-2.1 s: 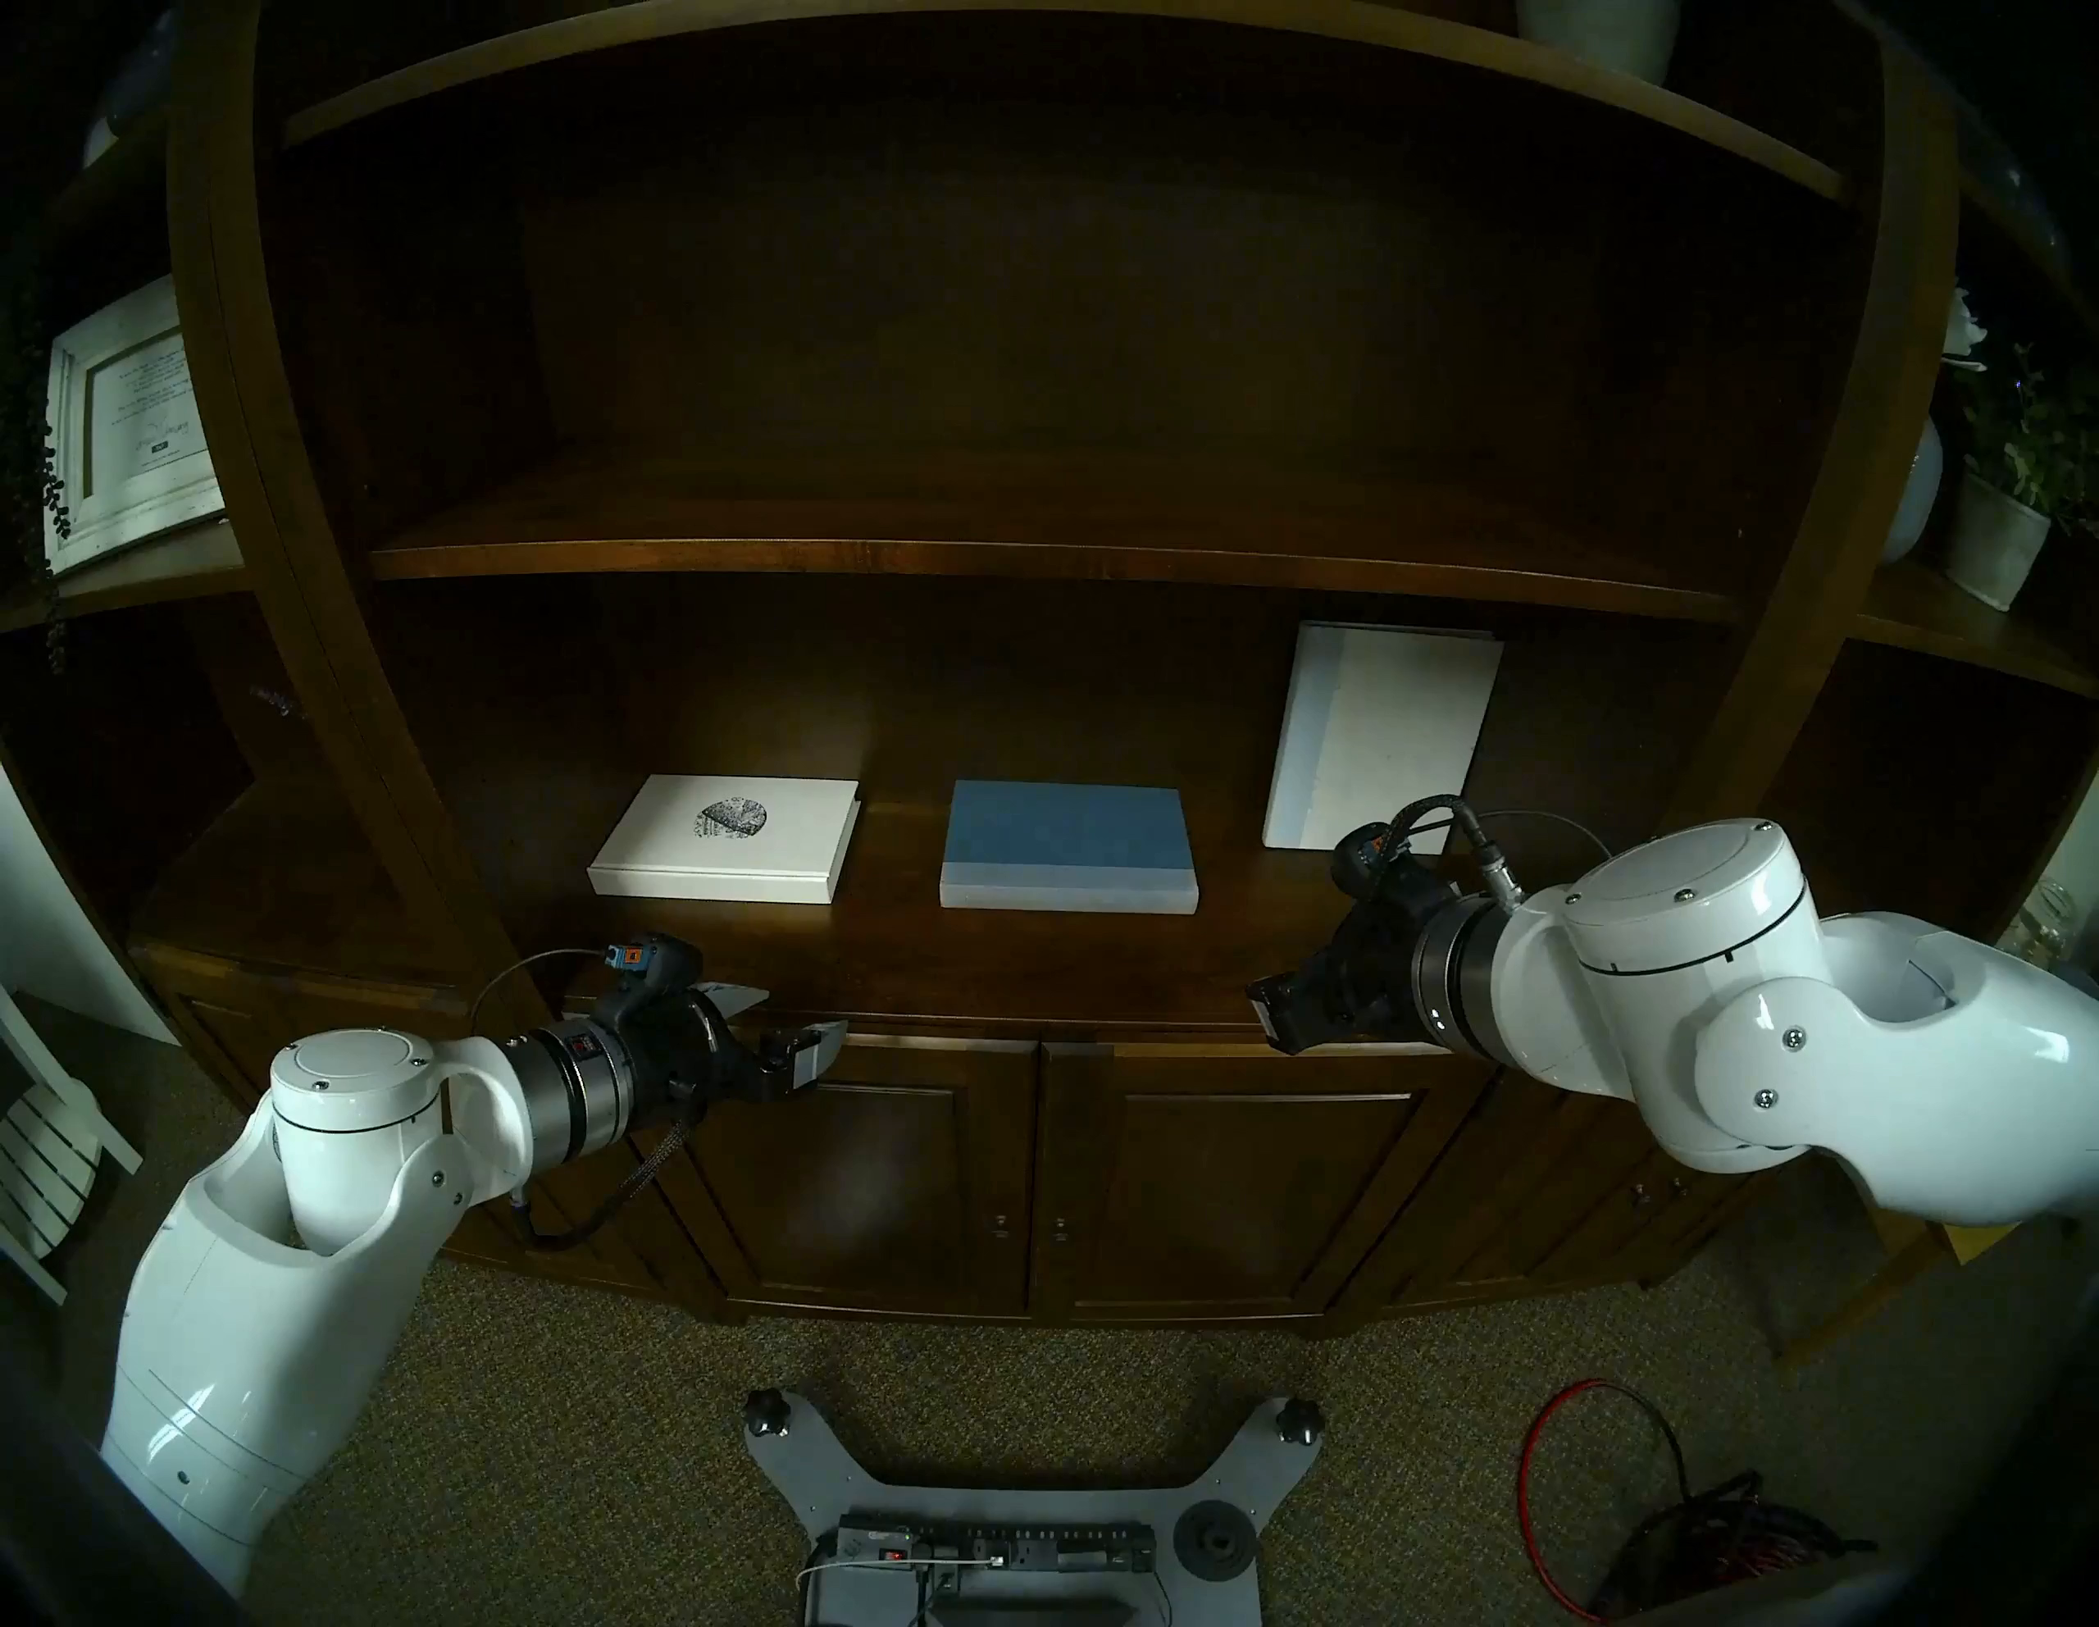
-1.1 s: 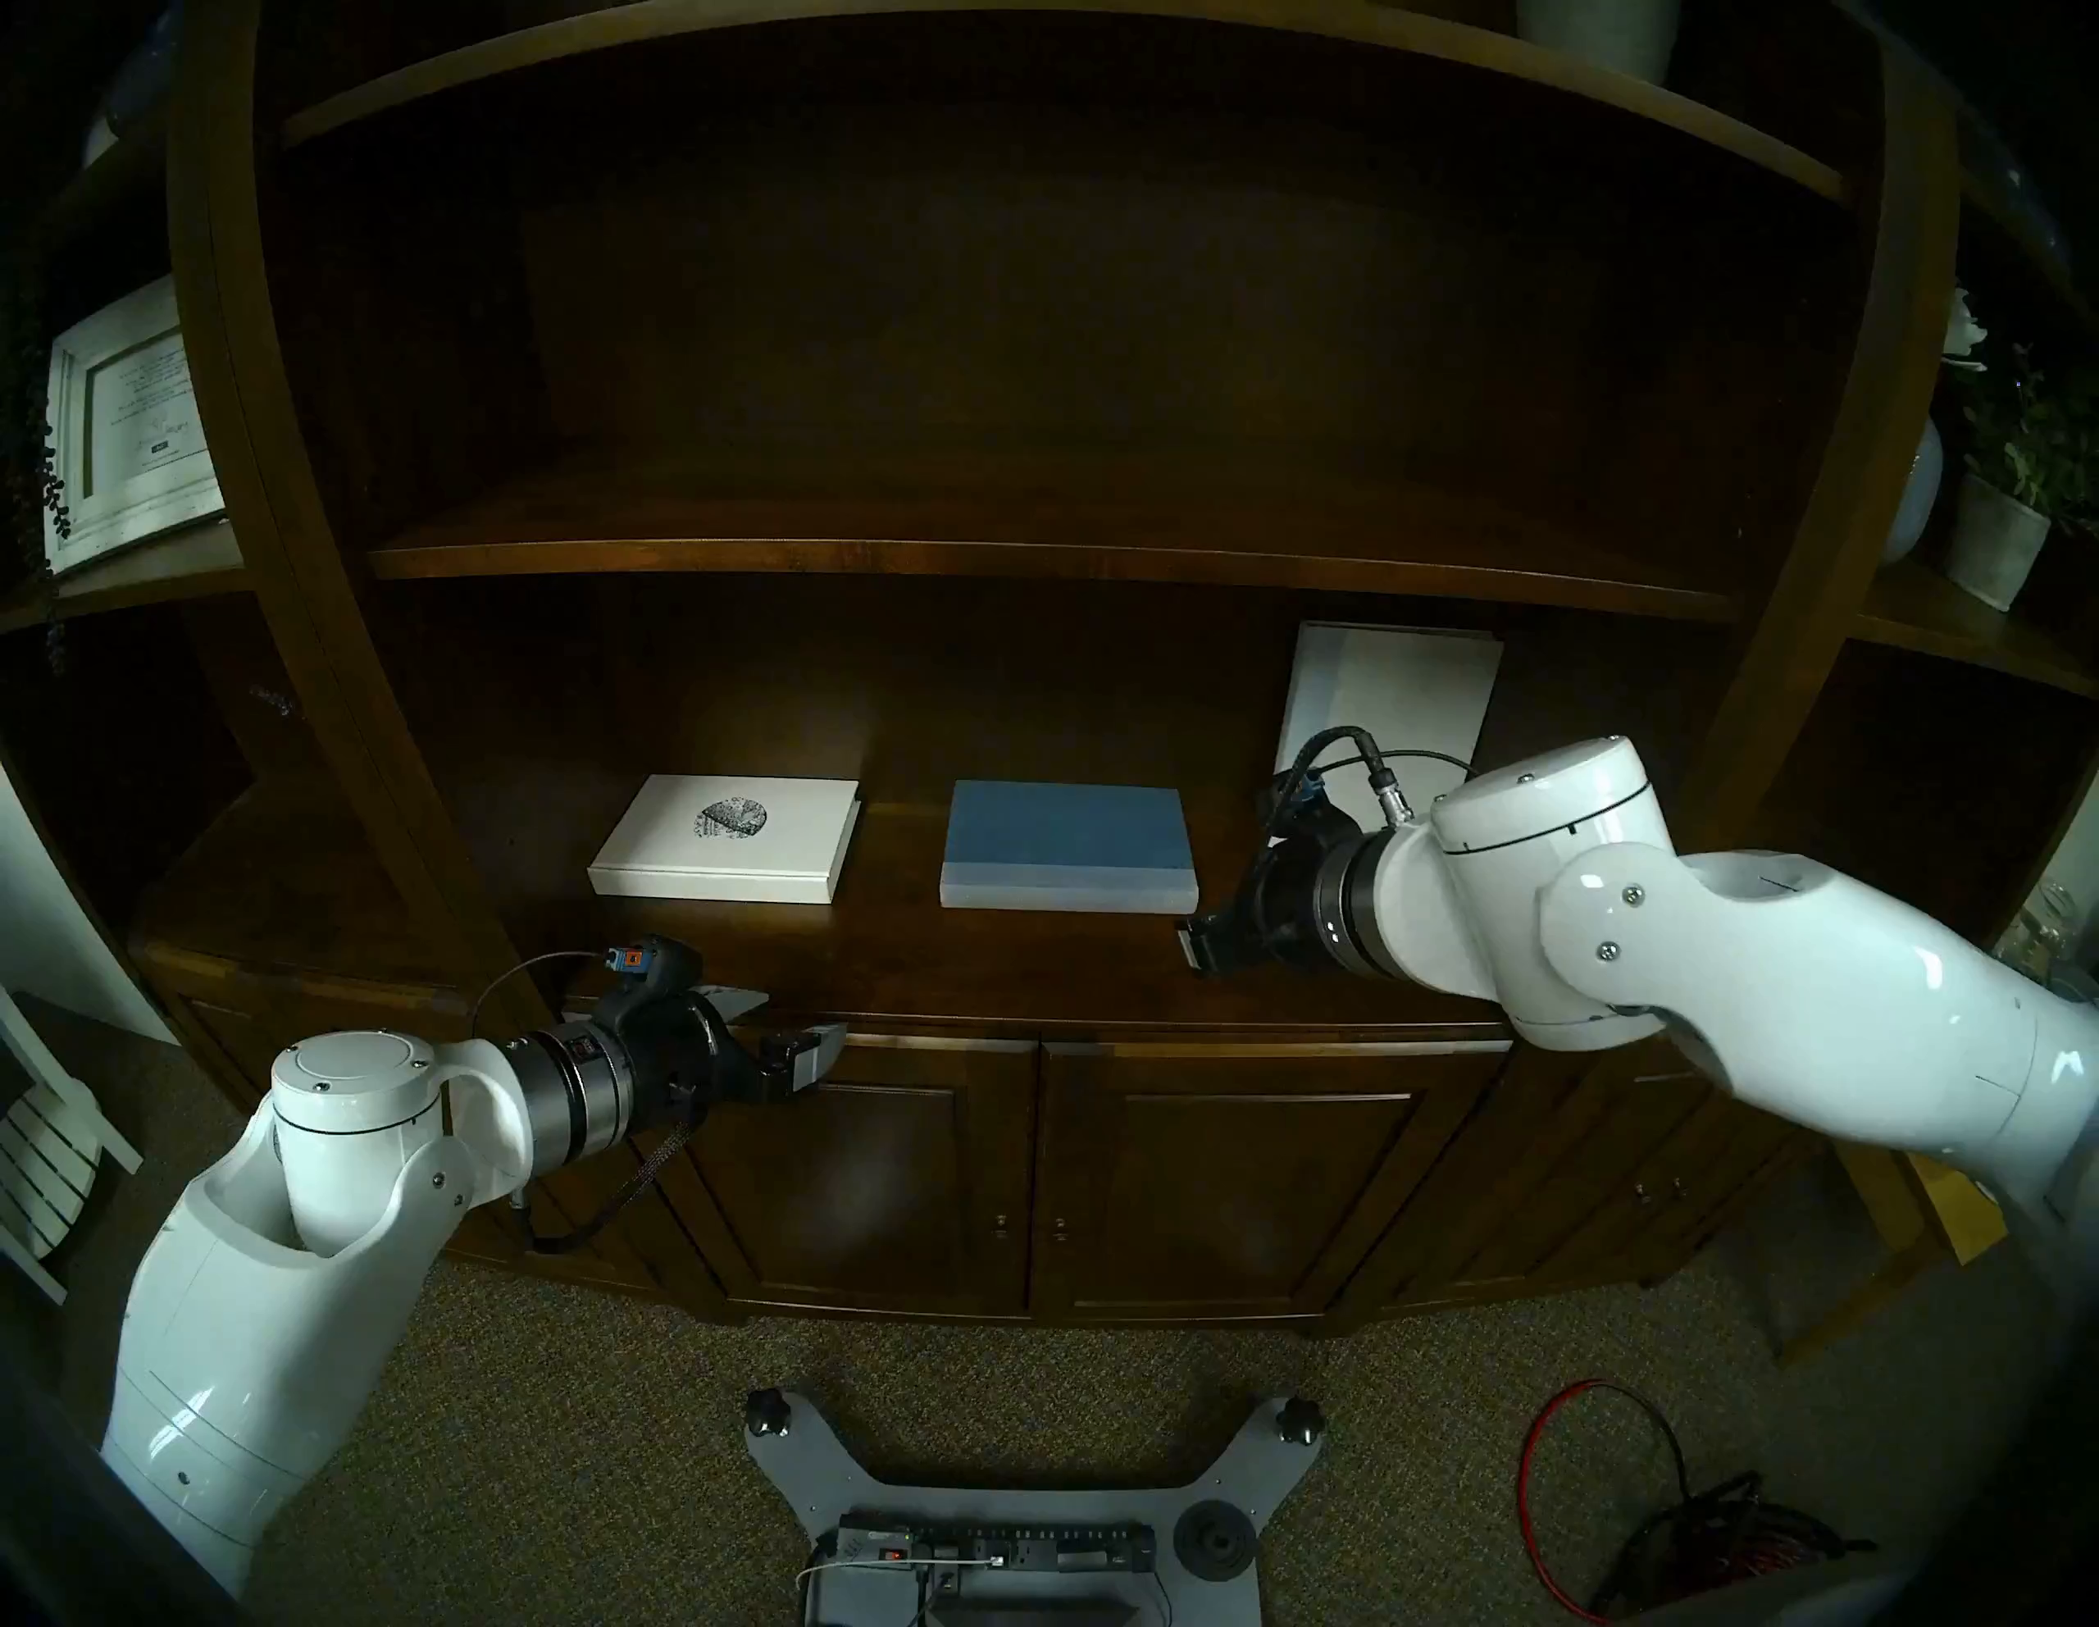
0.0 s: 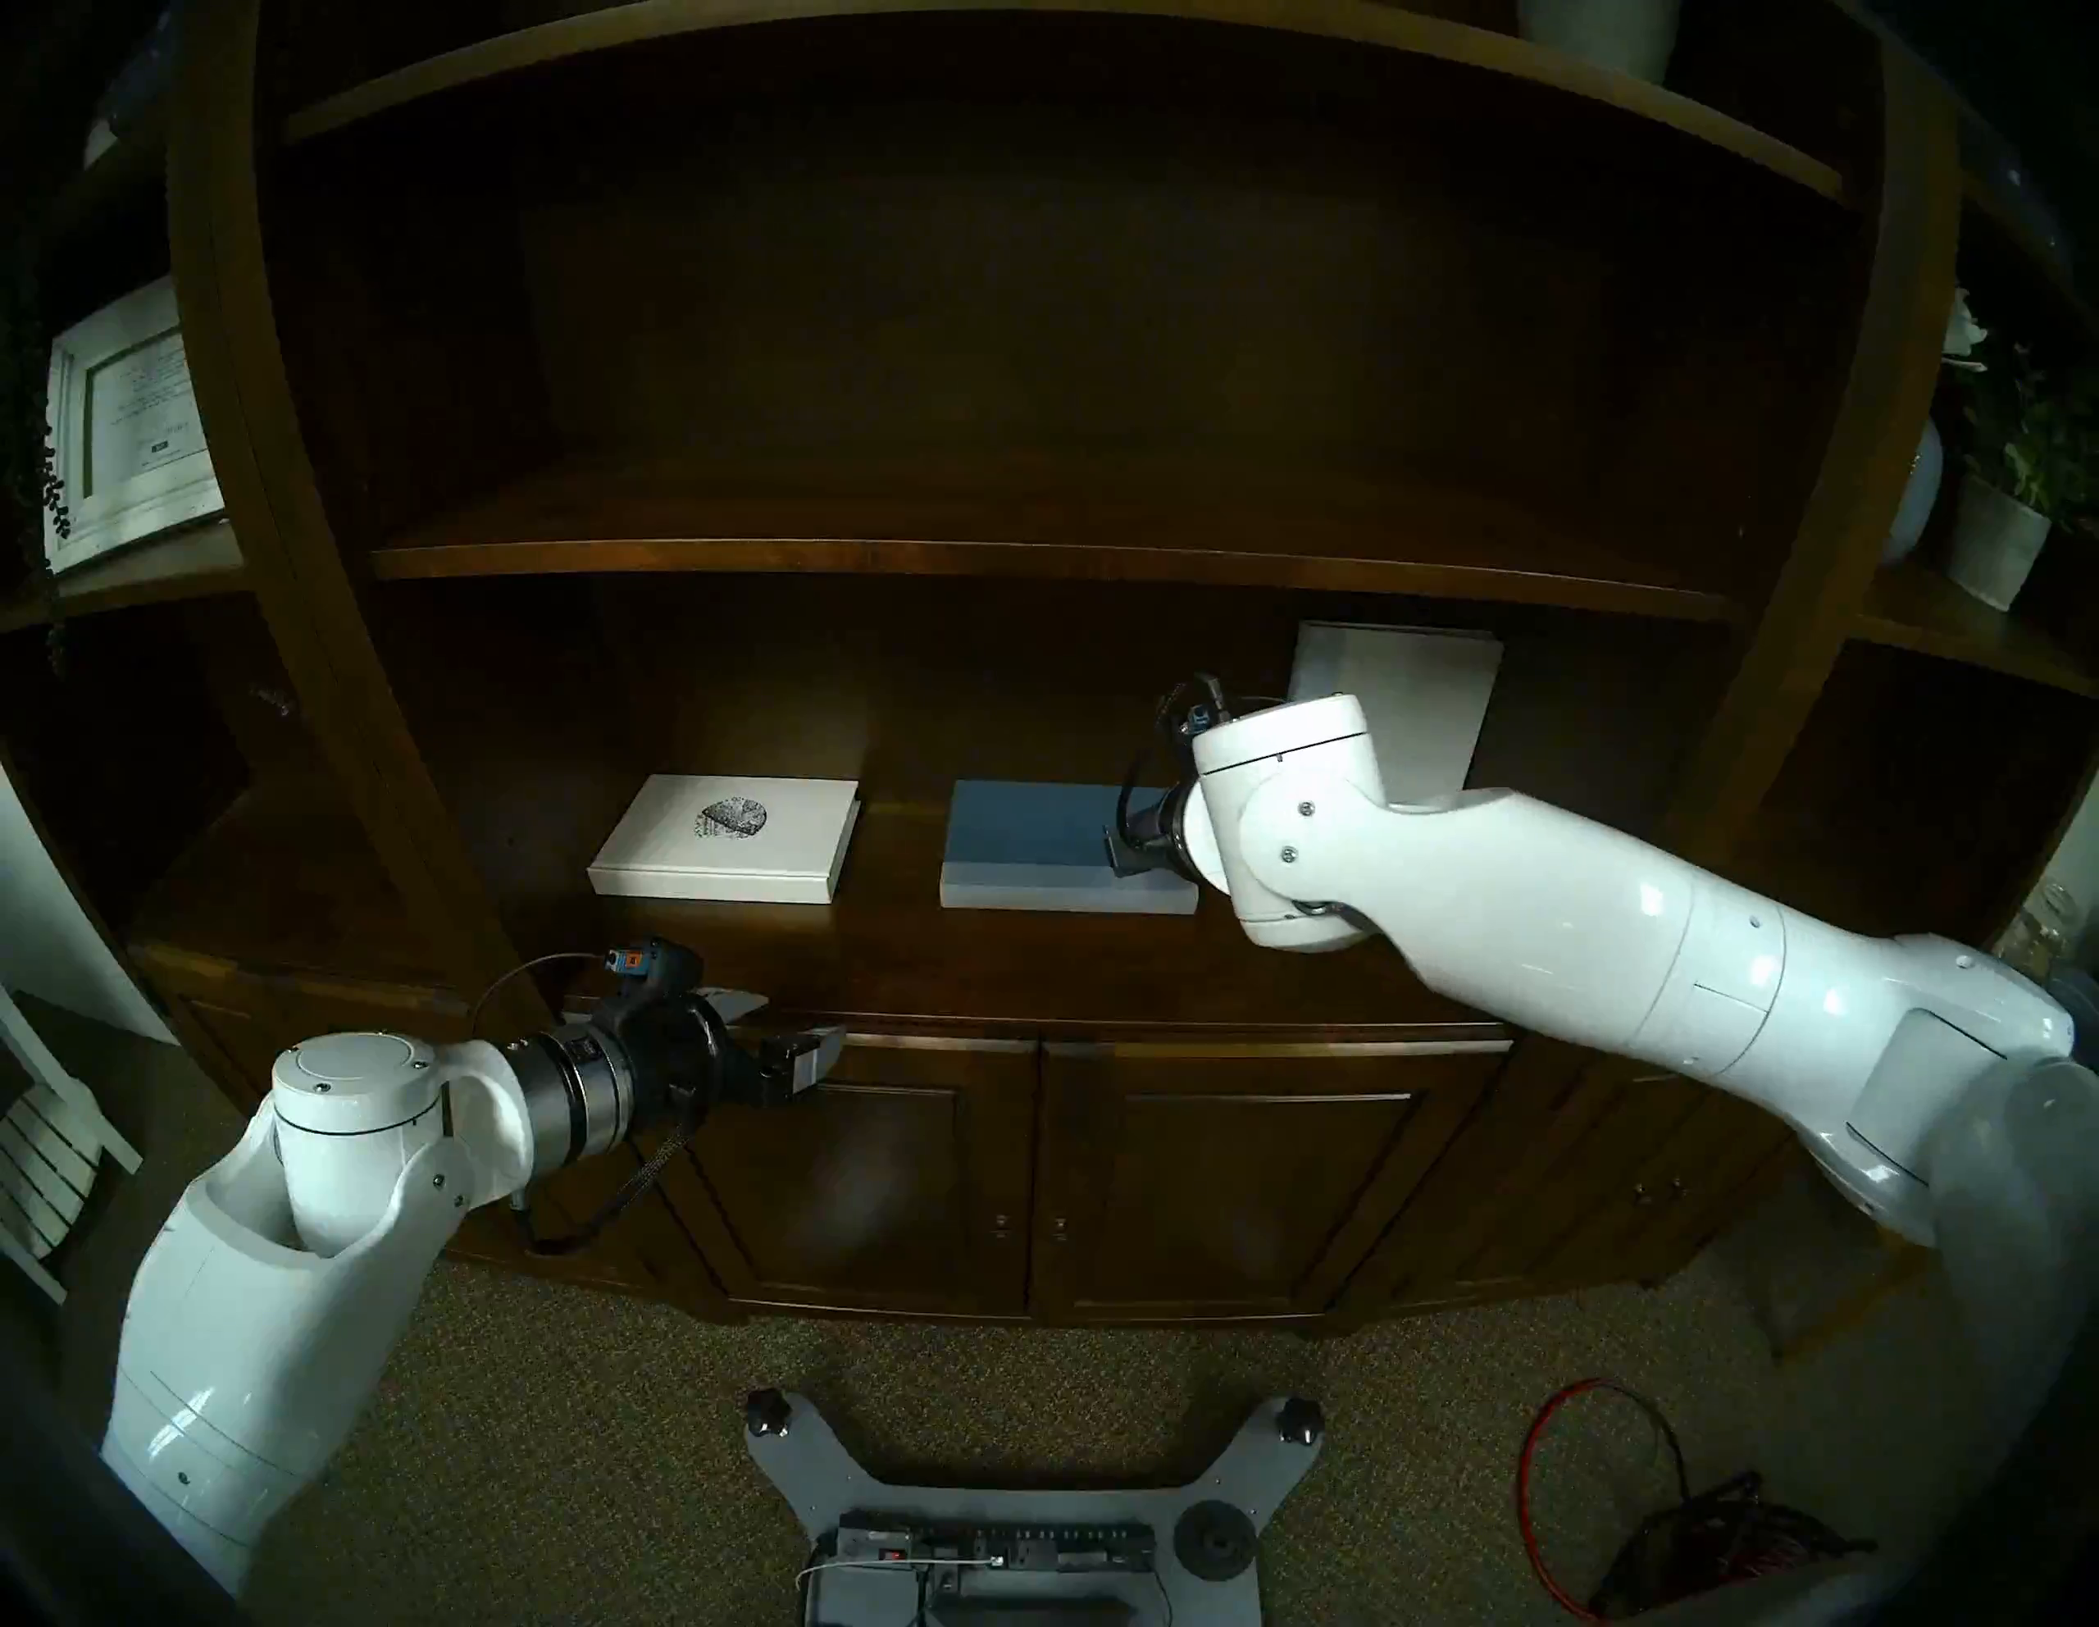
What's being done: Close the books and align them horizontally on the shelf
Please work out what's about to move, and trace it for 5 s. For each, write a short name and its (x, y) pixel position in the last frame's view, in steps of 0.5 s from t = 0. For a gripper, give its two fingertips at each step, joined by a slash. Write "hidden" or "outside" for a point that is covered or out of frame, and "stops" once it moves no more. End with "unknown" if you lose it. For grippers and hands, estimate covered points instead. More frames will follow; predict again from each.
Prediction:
robot's right gripper: (1236, 821)/(1137, 845) (1221, 811)/(1126, 831) (1241, 803)/(1150, 821) (1308, 786)/(1219, 800) (1318, 784)/(1230, 796) (1321, 774)/(1234, 784) (1315, 782)/(1229, 792) stops

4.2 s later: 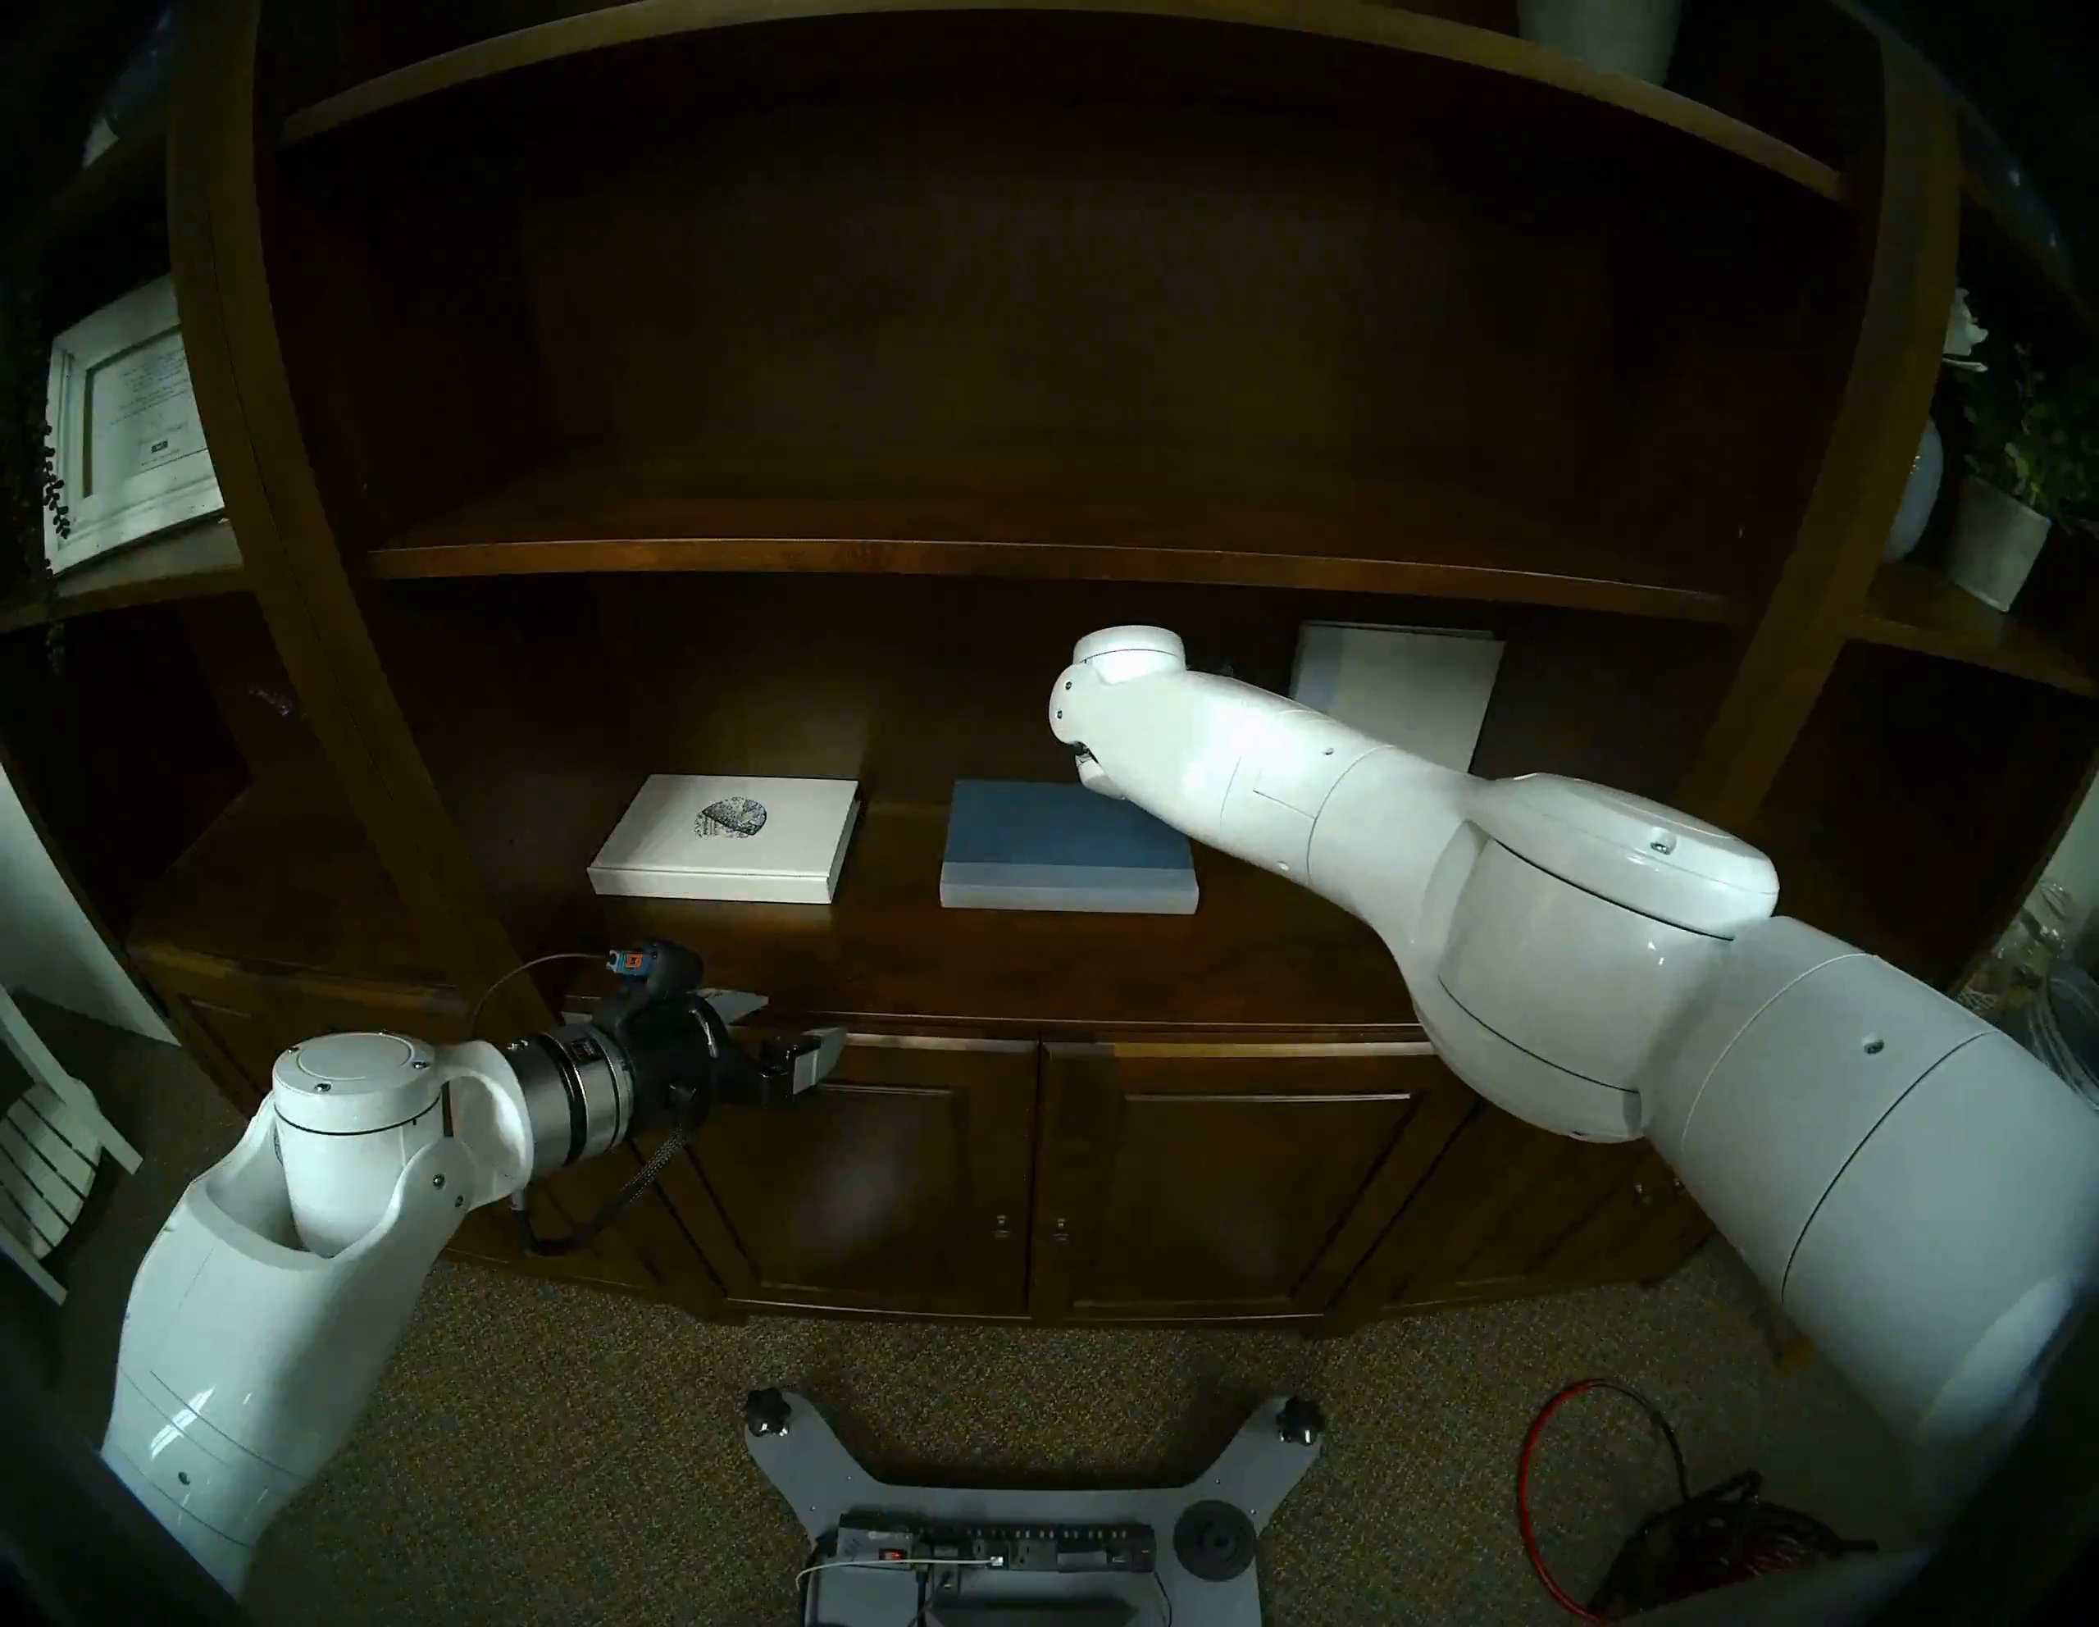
robot's right gripper: (1315, 780)/(1234, 791) (1316, 794)/(1237, 805) (1309, 784)/(1229, 797) (1295, 770)/(1215, 784) (1292, 765)/(1213, 779) (1290, 761)/(1211, 776) (1309, 760)/(1230, 776) (1324, 768)/(1246, 784) (1327, 773)/(1248, 790) (1332, 780)/(1255, 799) (1390, 832)/(1313, 850)

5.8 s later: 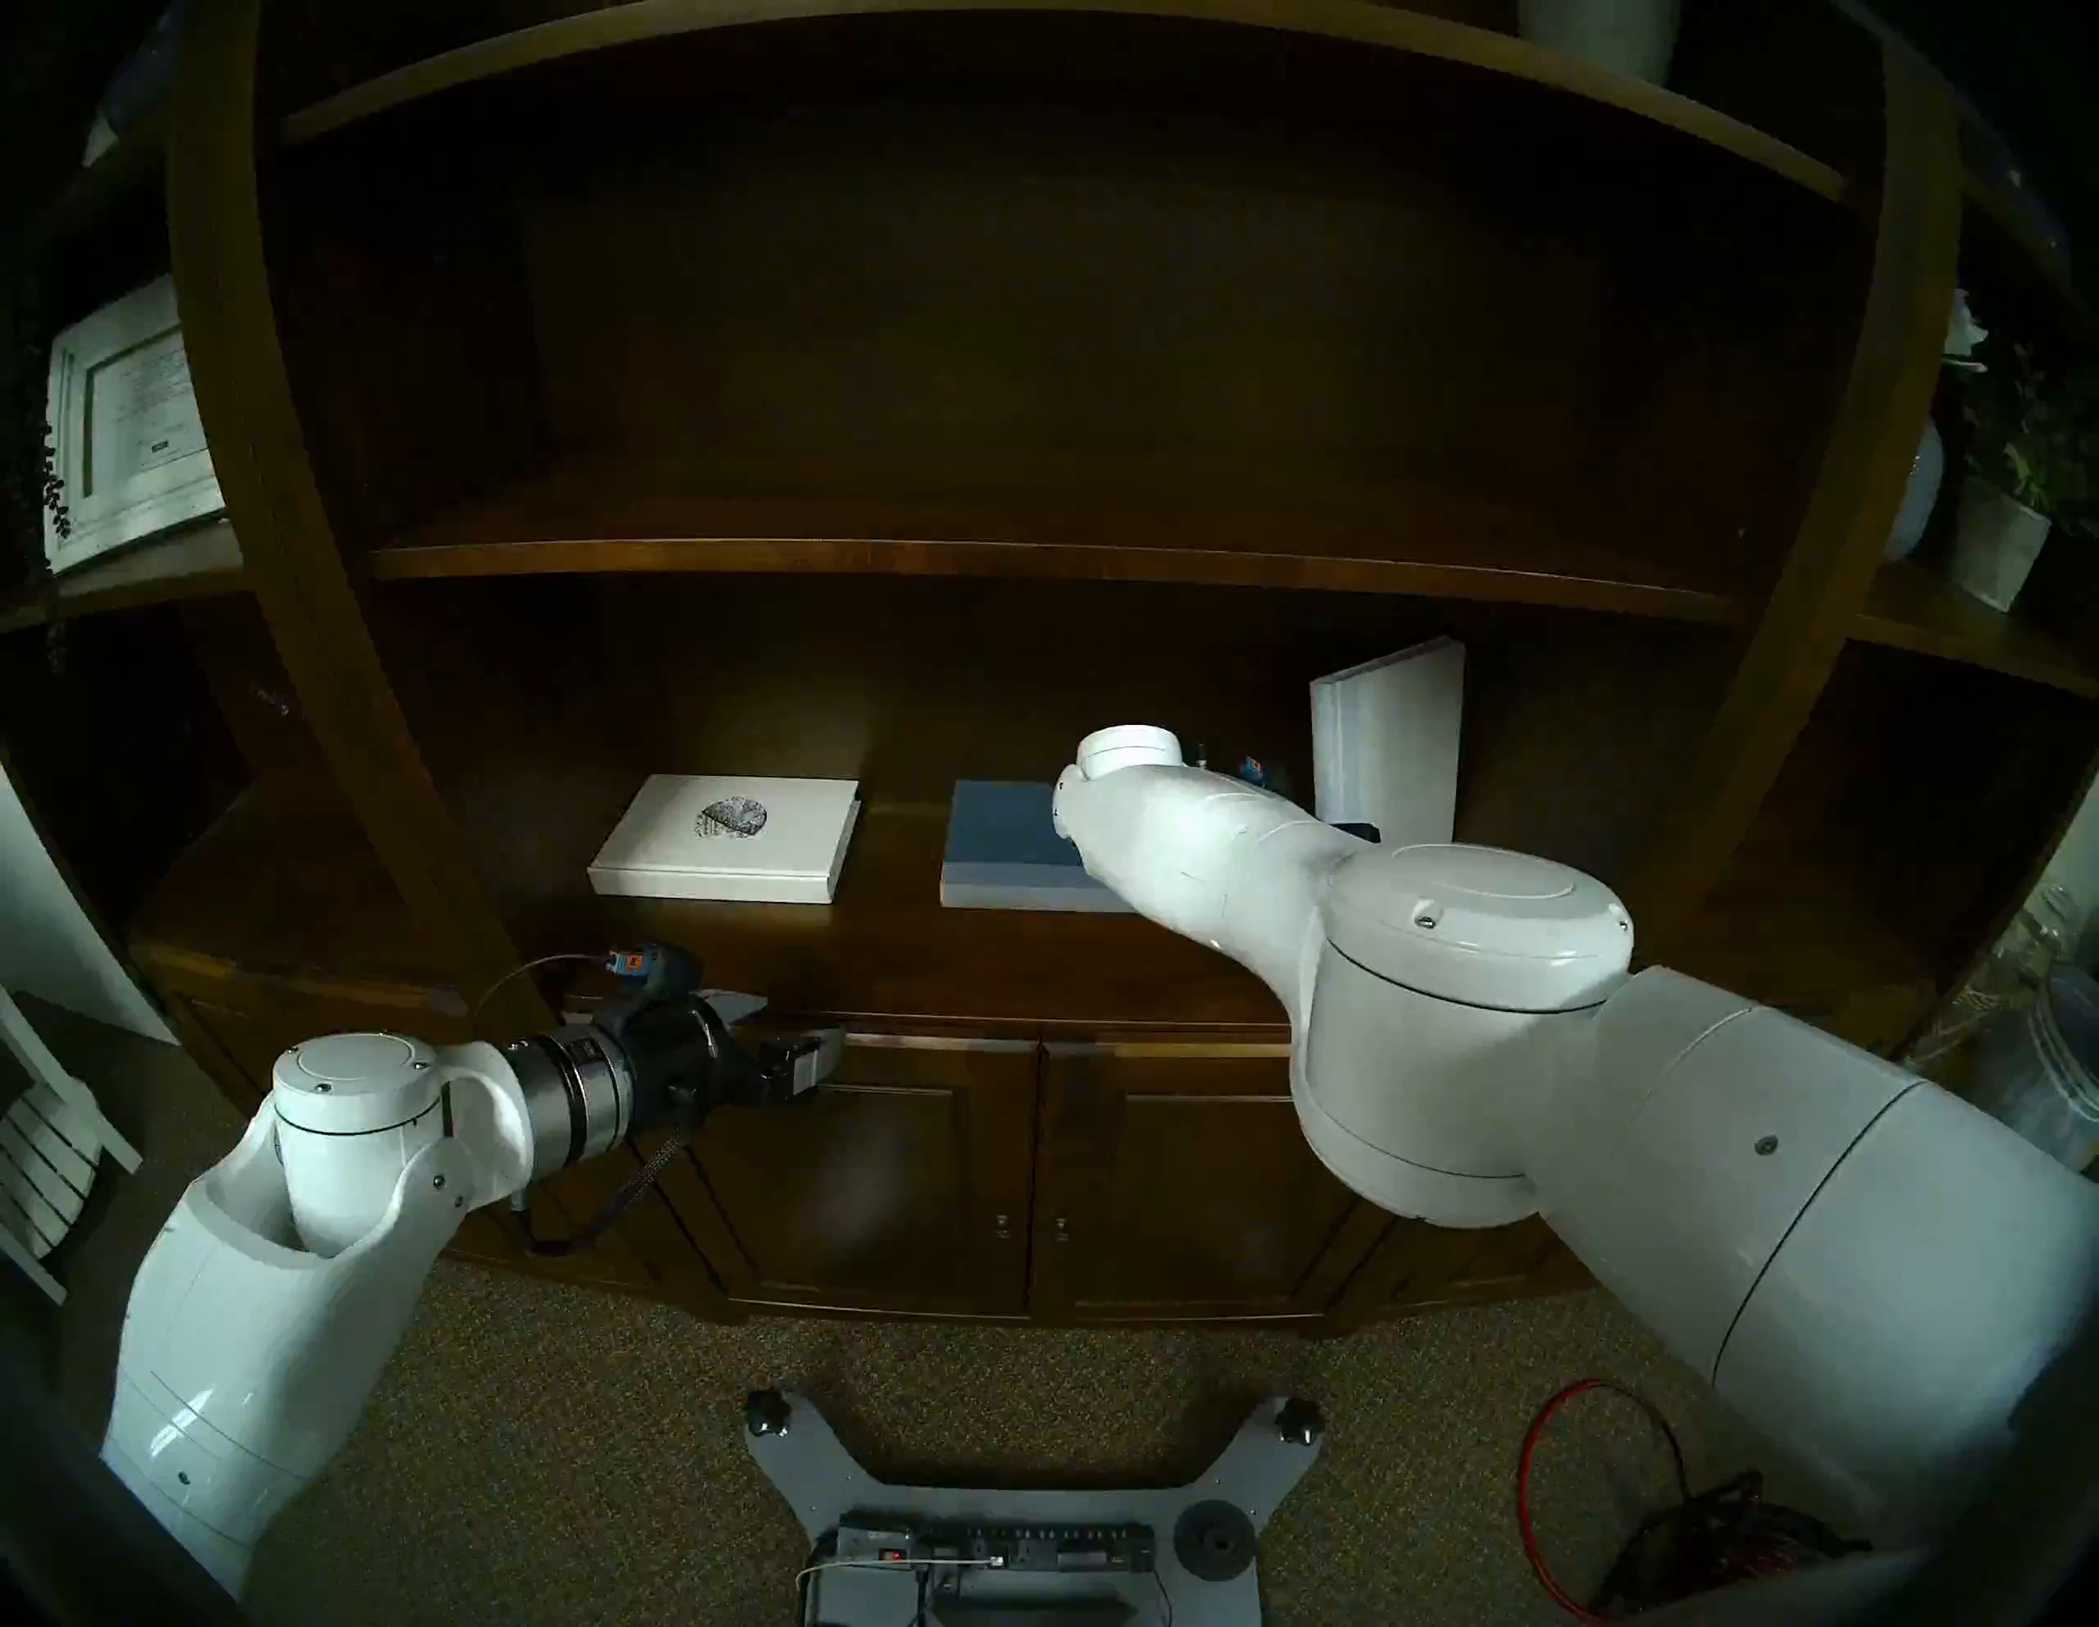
white book with pale blue spine: (1384, 768) (1372, 777) (1366, 782) (1363, 785) (1362, 786) (1364, 781) (1341, 836) (1341, 892) hidden hidden (1341, 892)
blue book: (1069, 843) (1062, 843) (1046, 845) (1024, 847) (1007, 850) stops
robot's right gripper: (1352, 872)/(1294, 886) (1321, 881)/(1300, 888) (1257, 891)/(1242, 898) (1230, 890)/(1216, 897) (1264, 871)/(1250, 877) (1262, 866)/(1247, 871) (1254, 851)/(1222, 862) (1251, 818)/(1178, 844) (1243, 810)/(1168, 833) (1299, 814)/(1223, 829) (1356, 803)/(1277, 809)

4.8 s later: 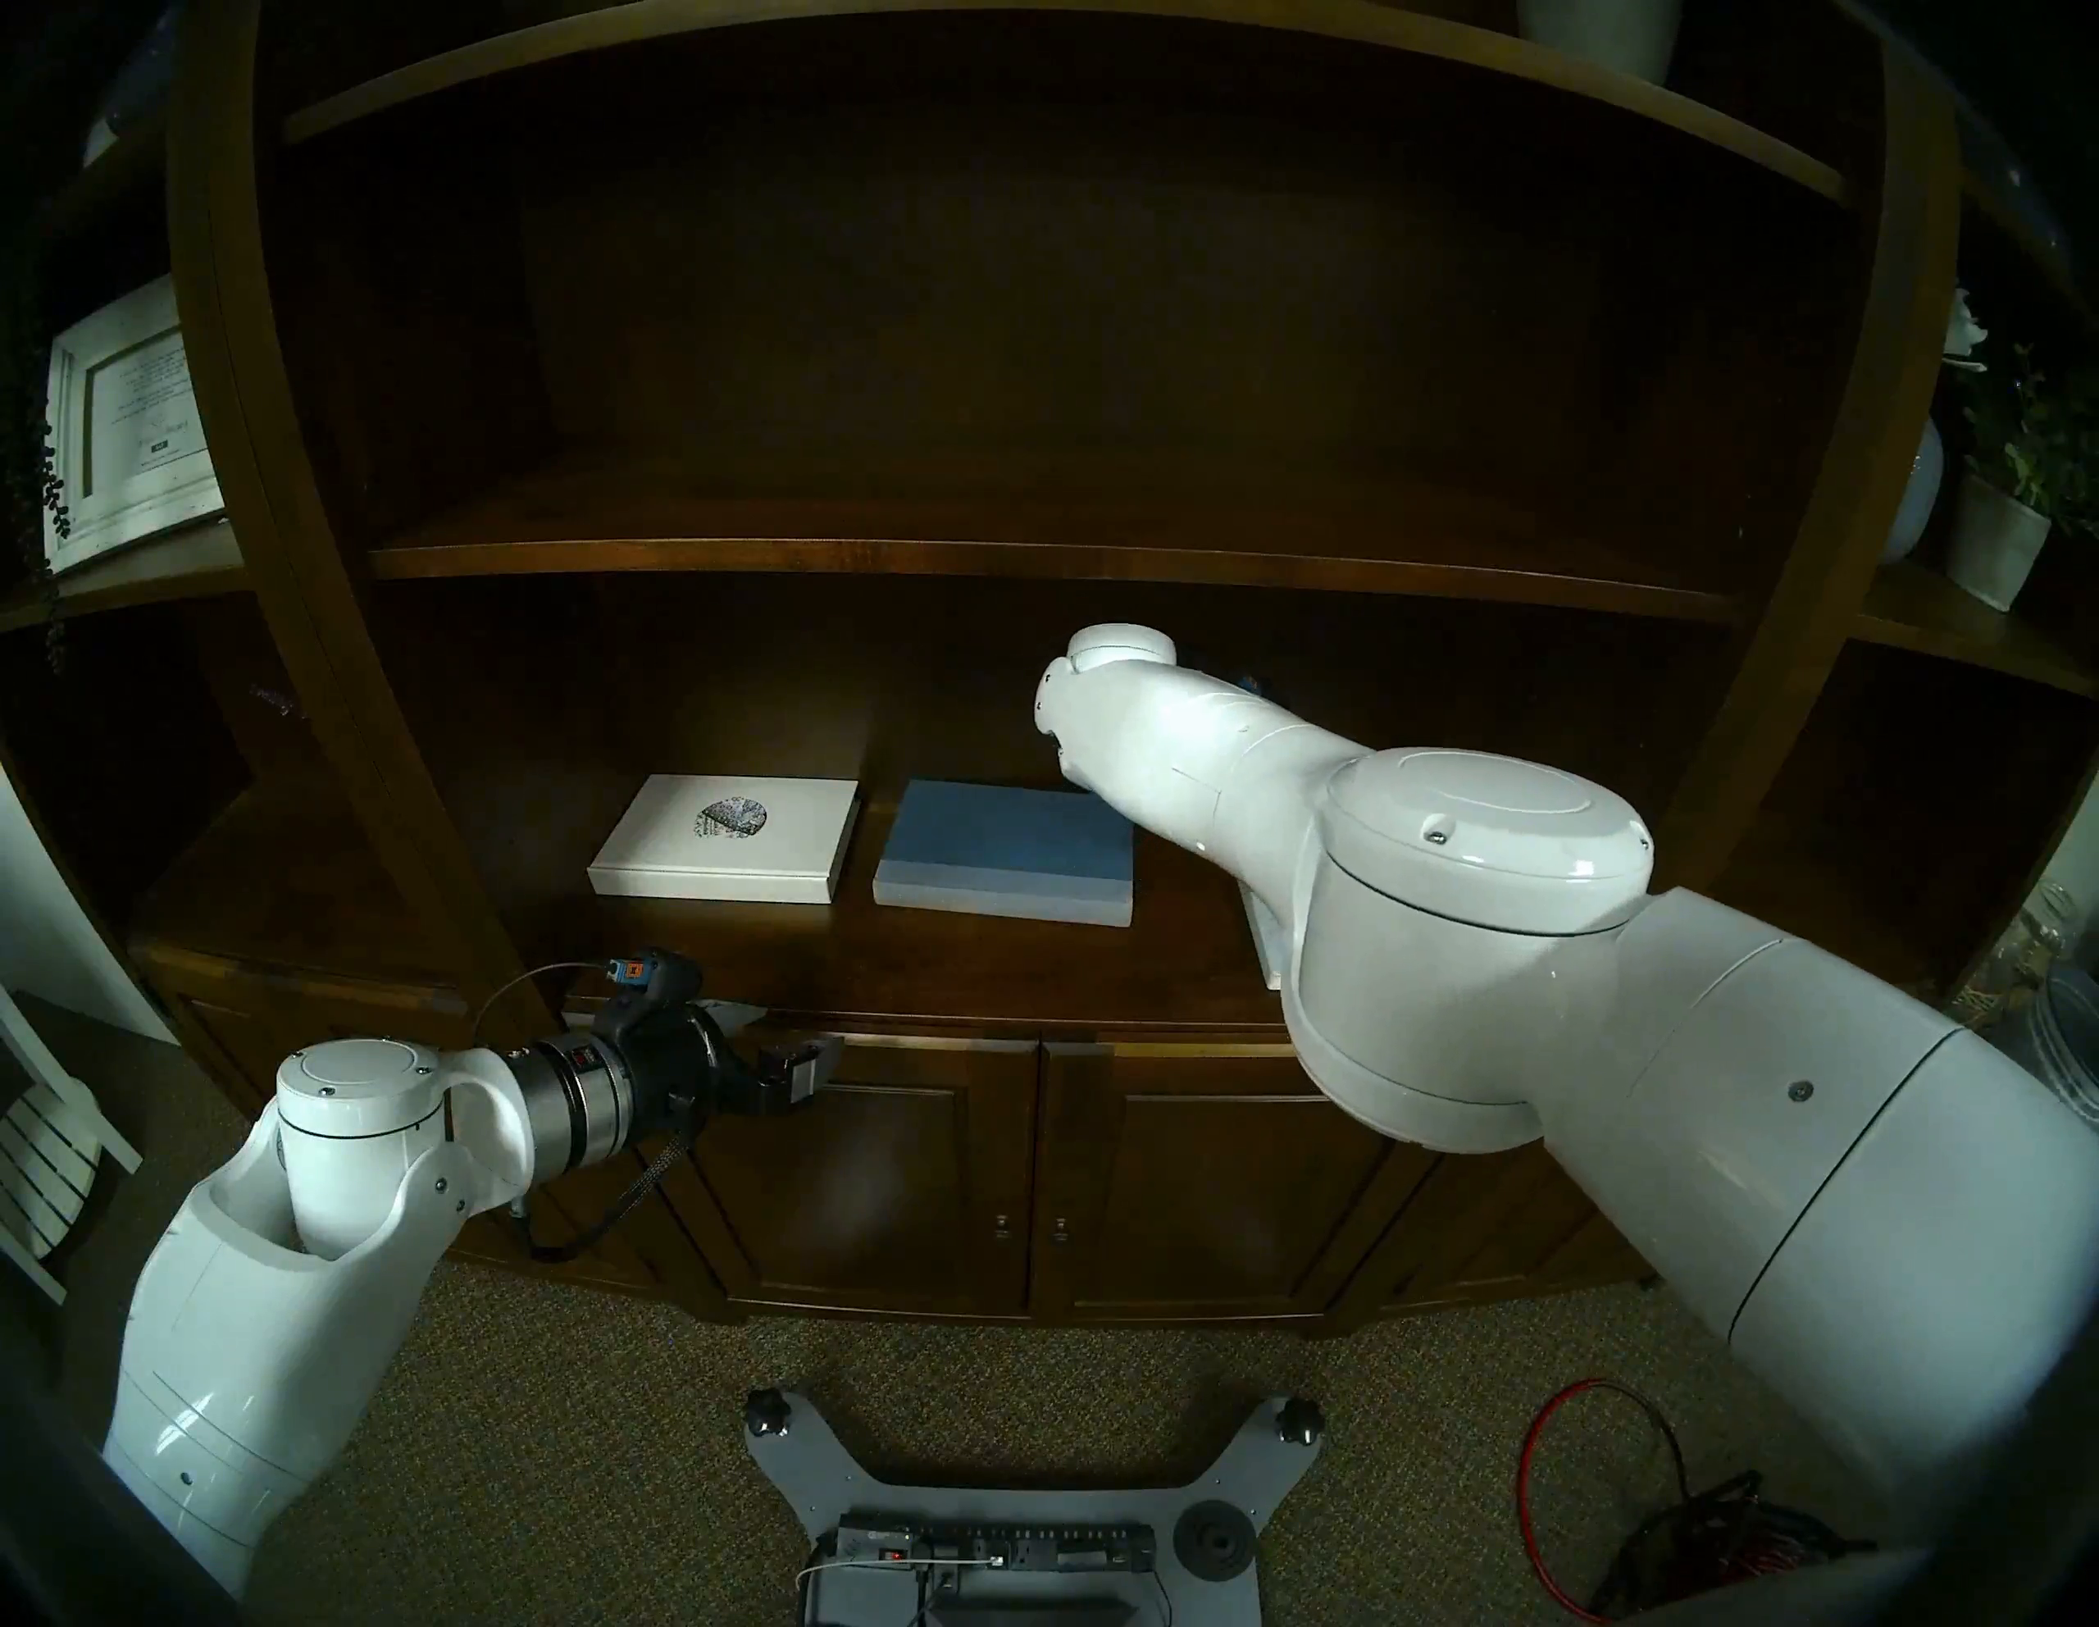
robot's right gripper: (1344, 804)/(1267, 813) (1361, 805)/(1283, 809) (1352, 823)/(1274, 828) (1332, 834)/(1253, 839) (1376, 832)/(1296, 832) (1379, 844)/(1299, 838) (1366, 853)/(1287, 844) (1359, 854)/(1282, 846) (1358, 851)/(1281, 844) (1352, 849)/(1279, 843) (1305, 841)/(1251, 837)

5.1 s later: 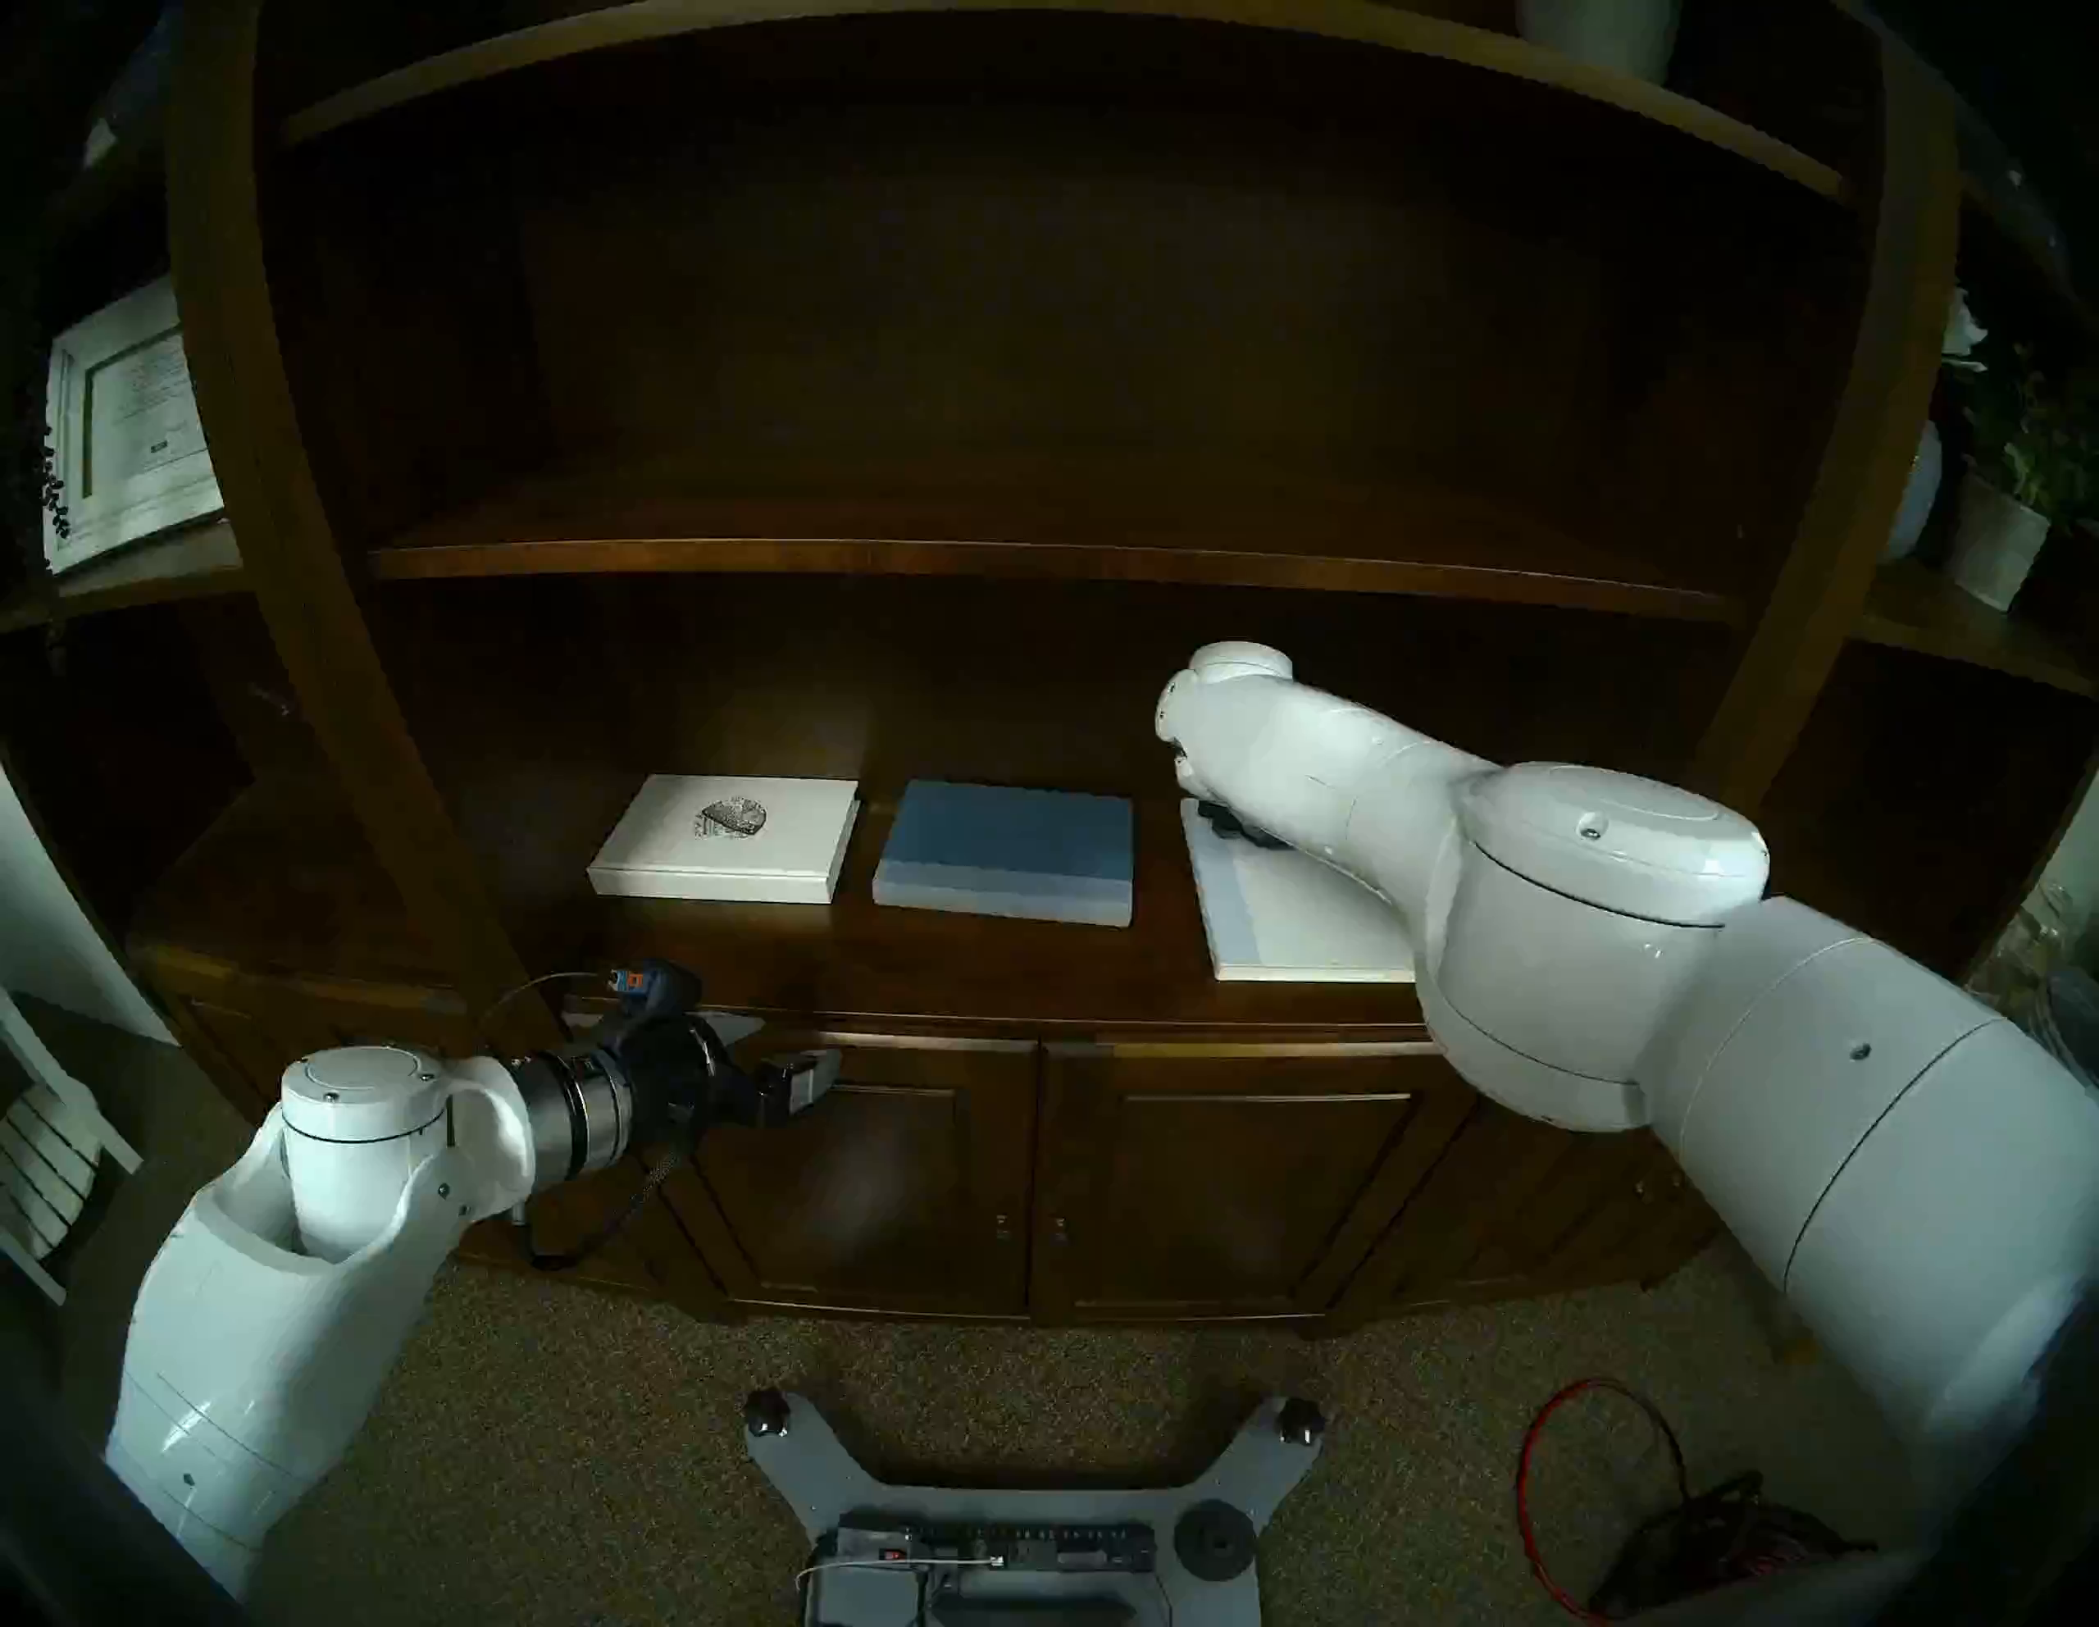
white book with pale blue spine: (1302, 886) (1292, 886) (1292, 886) (1292, 886) (1292, 886) (1286, 886) (1259, 888) stops
robot's right gripper: (1301, 839)/(1247, 835) (1295, 841)/(1227, 837) (1295, 841)/(1227, 837) (1250, 832)/(1230, 831) (1242, 833)/(1239, 832) (1239, 833)/(1236, 833) (1194, 833)/(1191, 833) (1157, 840)/(1154, 840) (1107, 844)/(1105, 844) (1114, 857)/(1112, 857) (1124, 908)/(1122, 908)

